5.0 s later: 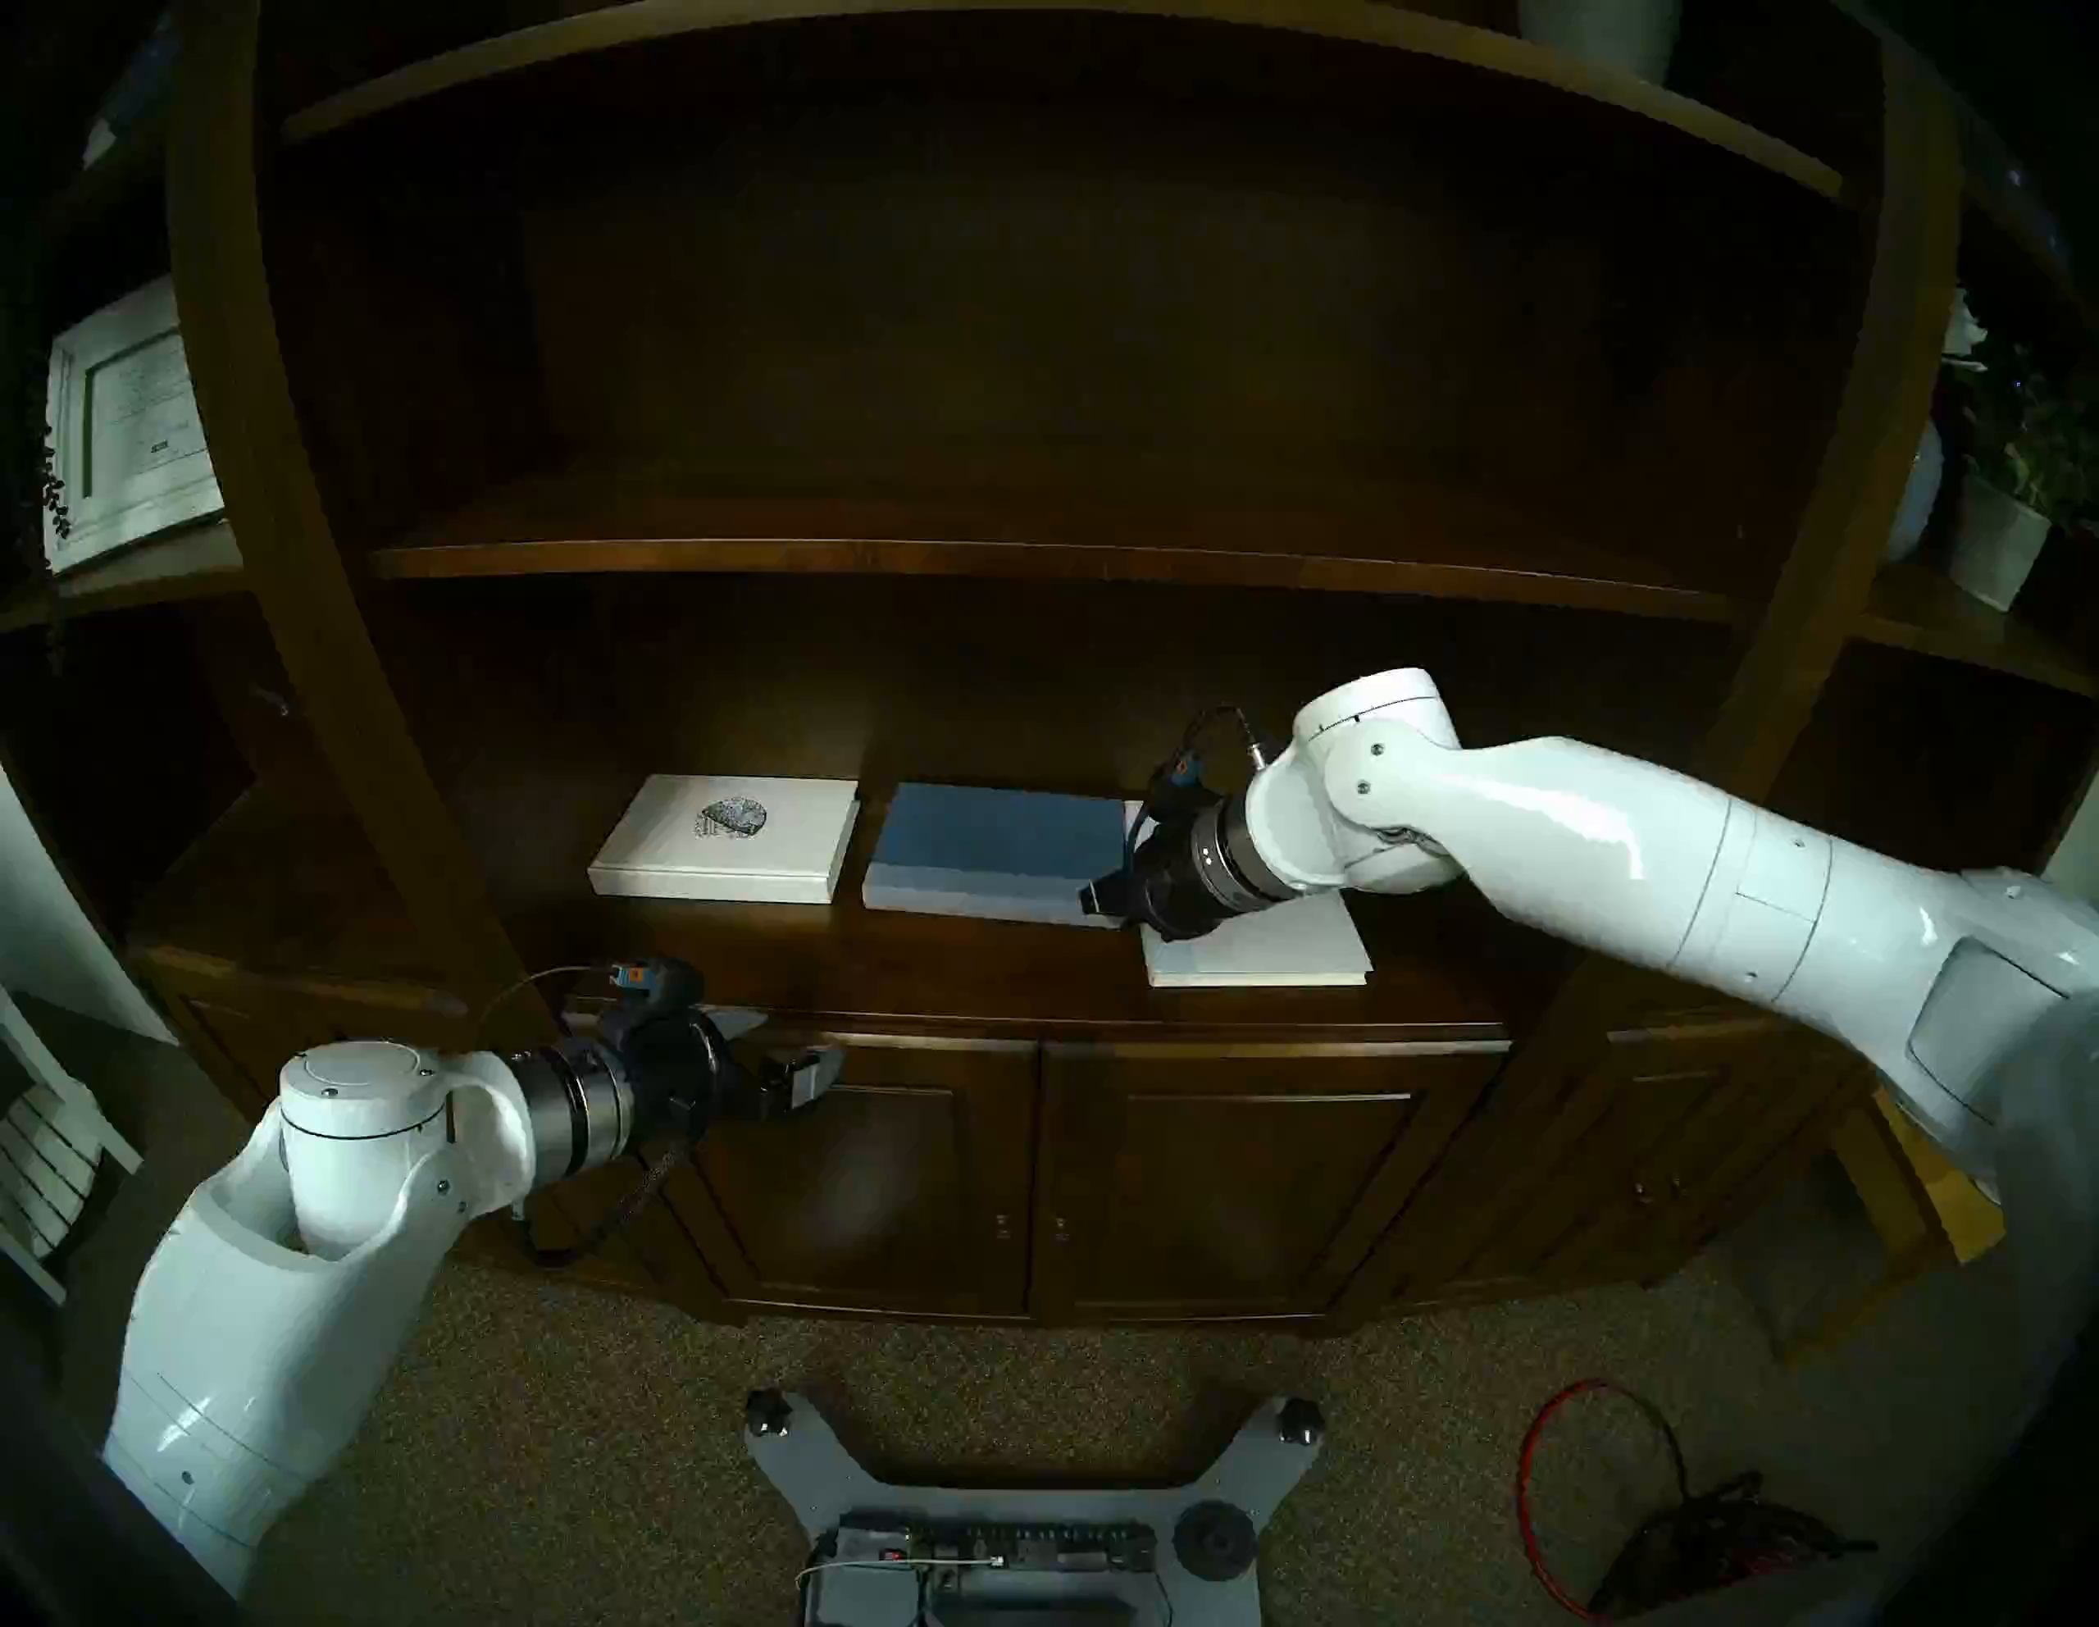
robot's right gripper: (1124, 908)/(1122, 908) (1167, 923)/(1133, 928) (1192, 891)/(1128, 904) (1161, 898)/(1105, 916) (1168, 917)/(1109, 946) (1162, 918)/(1105, 946) (1151, 930)/(1099, 953) (1152, 944)/(1101, 969) (1156, 945)/(1108, 979) (1210, 938)/(1157, 970) (1263, 937)/(1200, 973)

